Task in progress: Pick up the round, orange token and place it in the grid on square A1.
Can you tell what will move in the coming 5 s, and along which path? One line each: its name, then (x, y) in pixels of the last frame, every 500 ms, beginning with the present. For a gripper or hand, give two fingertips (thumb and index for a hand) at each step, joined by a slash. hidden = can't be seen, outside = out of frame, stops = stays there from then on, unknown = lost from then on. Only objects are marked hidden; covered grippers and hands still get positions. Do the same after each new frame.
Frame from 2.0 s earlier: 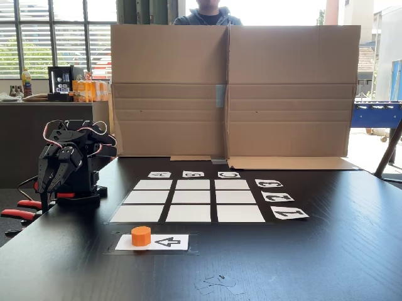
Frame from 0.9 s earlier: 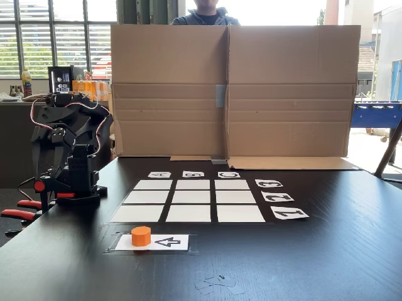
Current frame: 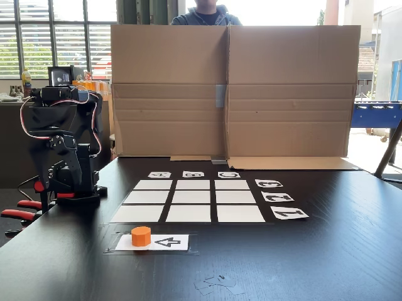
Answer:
orange token: (141, 236) (141, 236) (141, 236) (141, 236) (141, 236) (141, 236) (140, 236) (136, 237) (133, 228) (129, 208) (121, 172)
black robot gripper: (46, 191)/(79, 186) (61, 201)/(95, 195) (84, 211)/(119, 206) (113, 213)/(150, 204) (122, 223)/(159, 215) (123, 233)/(160, 224) (123, 240)/(159, 230) (122, 244)/(150, 238) (121, 236)/(146, 232) (119, 214)/(142, 211) (111, 178)/(133, 175)

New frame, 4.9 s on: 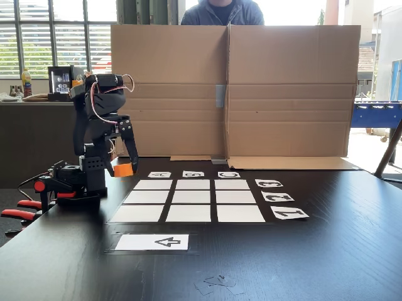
orange token: (123, 170) (114, 178) (116, 194) (124, 204) (129, 206) (133, 208) stops
black robot gripper: (113, 177)/(135, 173) (105, 184)/(126, 181) (107, 200)/(127, 196) (116, 211)/(134, 206) (121, 213)/(139, 207) (126, 214)/(143, 209) (127, 216)/(144, 210) (127, 216)/(146, 210) (122, 211)/(146, 202) (102, 188)/(128, 181) (81, 164)/(110, 160)
hand on the left: outside outside outside outside outside outside outside outside (15, 106)/(7, 111) (25, 105)/(17, 111) (35, 104)/(28, 110)
hand on the right: outside outside outside outside outside outside (80, 70)/(83, 70) (82, 64)/(84, 65) (86, 73)/(90, 75) outside outside

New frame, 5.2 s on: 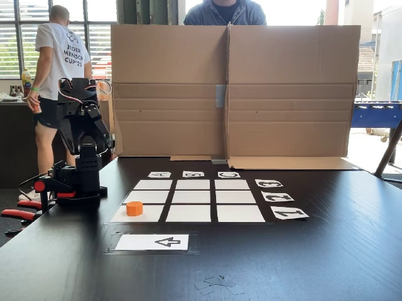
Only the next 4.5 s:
black robot gripper: (73, 155)/(103, 151) (52, 146)/(88, 141) (48, 162)/(81, 156) (45, 175)/(76, 170) (42, 184)/(69, 181) (39, 192)/(62, 189) (37, 197)/(47, 196) (37, 201)/(41, 201) stops

